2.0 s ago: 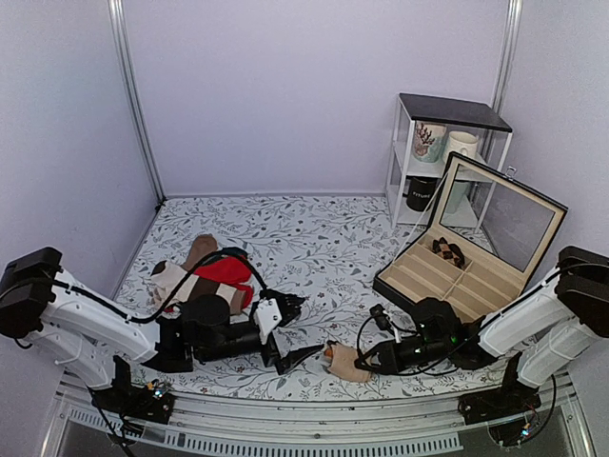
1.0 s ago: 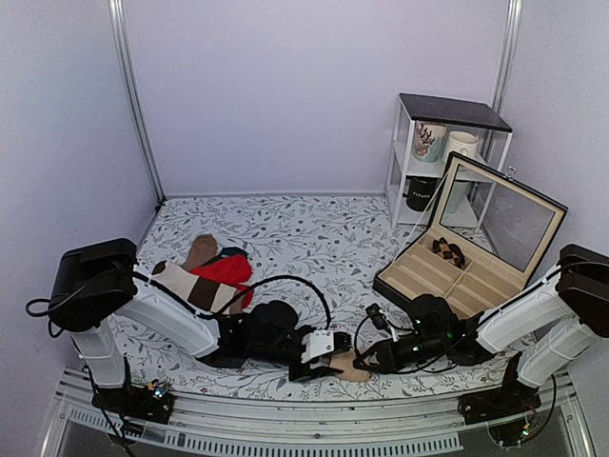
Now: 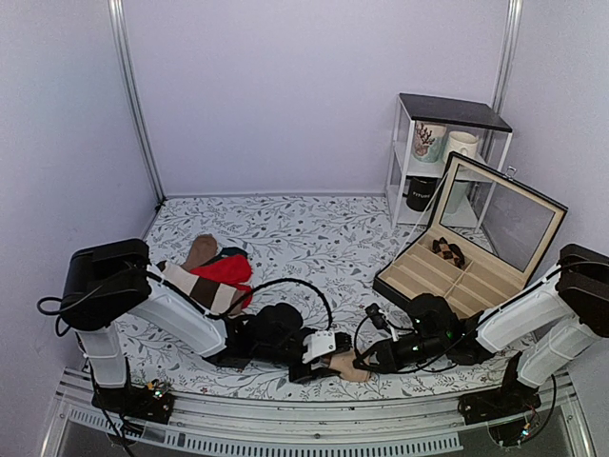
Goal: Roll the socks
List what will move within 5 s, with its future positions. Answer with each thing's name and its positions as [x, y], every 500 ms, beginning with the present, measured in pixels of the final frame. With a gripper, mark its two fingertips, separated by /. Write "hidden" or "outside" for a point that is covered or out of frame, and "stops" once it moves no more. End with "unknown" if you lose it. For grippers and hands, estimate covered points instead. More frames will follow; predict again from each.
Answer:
robot's left gripper: [335, 349]/[337, 372] [337, 356]/[338, 365] [330, 319]/[335, 364] [334, 313]/[337, 358] [345, 338]/[345, 370] [344, 345]/[344, 374] [346, 343]/[346, 367] [345, 348]/[347, 364] [346, 355]/[346, 358] [342, 355]/[343, 358] [328, 351]/[329, 354]
robot's right gripper: [357, 365]/[361, 364] [357, 365]/[361, 364] [359, 363]/[363, 362] [363, 359]/[367, 357] [362, 360]/[366, 357] [362, 360]/[366, 357] [361, 360]/[365, 357] [361, 359]/[365, 356] [361, 359]/[365, 356] [366, 335]/[379, 324] [360, 348]/[370, 327]

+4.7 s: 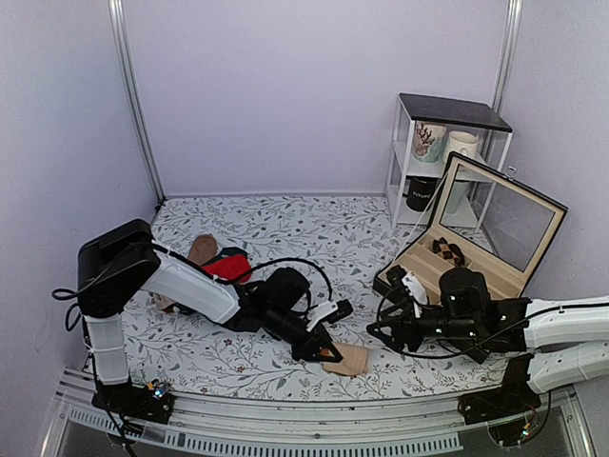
tan rolled sock: [346, 359] [336, 356] [328, 347] [324, 322] [316, 311] [320, 326] [324, 342] [333, 357] [340, 366] stops
robot's left gripper: [337, 354]/[338, 356] [326, 353]/[327, 355] [318, 339]/[319, 342] [321, 314]/[322, 317] [301, 288]/[304, 292] [306, 316]/[308, 321] [312, 344]/[314, 348] [323, 363]/[325, 368] [330, 370]/[332, 375] stops
robot's right gripper: [368, 329]/[379, 316] [354, 352]/[362, 330] [341, 341]/[354, 316] [342, 311]/[359, 287] [343, 318]/[361, 296] [347, 325]/[364, 304] [352, 335]/[369, 316] [354, 358]/[365, 341] [343, 368]/[349, 353] [344, 372]/[349, 357] [348, 369]/[357, 352]

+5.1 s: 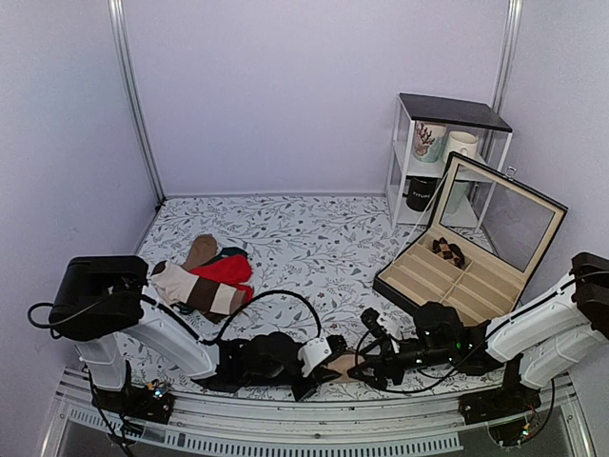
tan rolled sock: [343, 368] [343, 368] [341, 372] [338, 377] [338, 378] [338, 378] [338, 380] [338, 382] [339, 384] stops
robot's left gripper: [334, 371]/[335, 376] [334, 372]/[335, 376] [322, 343]/[335, 382] [317, 348]/[320, 379] [329, 364]/[328, 394] [326, 368]/[327, 392] [327, 374]/[328, 386] [327, 378]/[328, 386] [330, 385]/[331, 393] stops
robot's right gripper: [349, 374]/[357, 356] [347, 370]/[349, 366] [340, 372]/[342, 370] [340, 378]/[342, 377] [339, 378]/[341, 377] [339, 378]/[341, 378] [339, 378]/[341, 378] [337, 376]/[345, 373] [347, 365]/[364, 343] [347, 388]/[361, 366] [341, 390]/[351, 373]

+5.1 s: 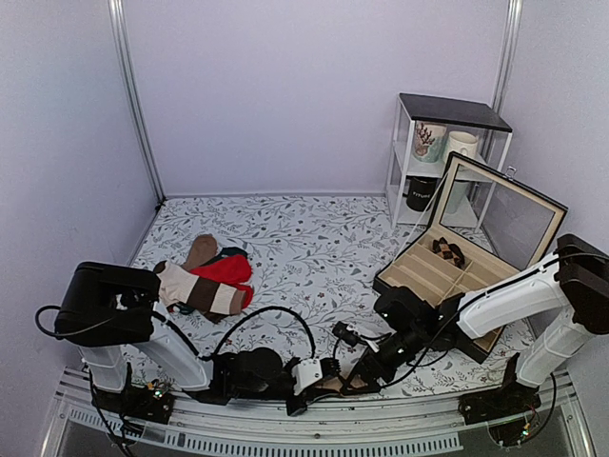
tan rolled sock: [344, 385] [344, 386] [347, 372] [386, 309] [425, 245] [433, 238] [433, 247] [431, 252] stops
robot's left gripper: [334, 386]/[336, 393] [335, 386]/[336, 394] [303, 358]/[315, 400] [281, 333]/[301, 373] [268, 320]/[291, 358] [273, 322]/[296, 361] [275, 319]/[298, 359] [269, 321]/[291, 360] stops
robot's right gripper: [342, 394]/[351, 379] [344, 391]/[346, 389] [349, 370]/[352, 367] [401, 275]/[406, 274] [428, 247]/[434, 245] [440, 241]/[446, 237] [442, 248]/[447, 245] [439, 263]/[444, 259] [433, 265]/[438, 261] stops

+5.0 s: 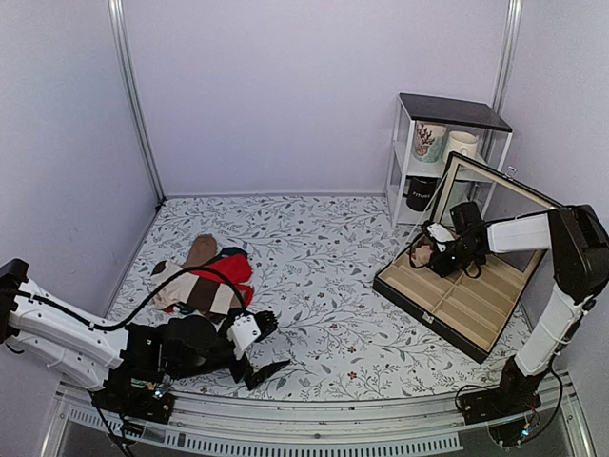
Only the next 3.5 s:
robot's left gripper: [267, 320]/[288, 362] [268, 318]/[289, 361] [267, 318]/[288, 360] [266, 317]/[287, 359] [267, 315]/[289, 358] [269, 315]/[290, 357] [269, 316]/[290, 358] [259, 301]/[285, 339]
robot's right gripper: [432, 267]/[436, 264] [429, 265]/[436, 262] [427, 267]/[440, 262] [429, 263]/[446, 260] [432, 255]/[447, 252] [430, 258]/[439, 256] [429, 259]/[437, 258] [420, 230]/[446, 230]

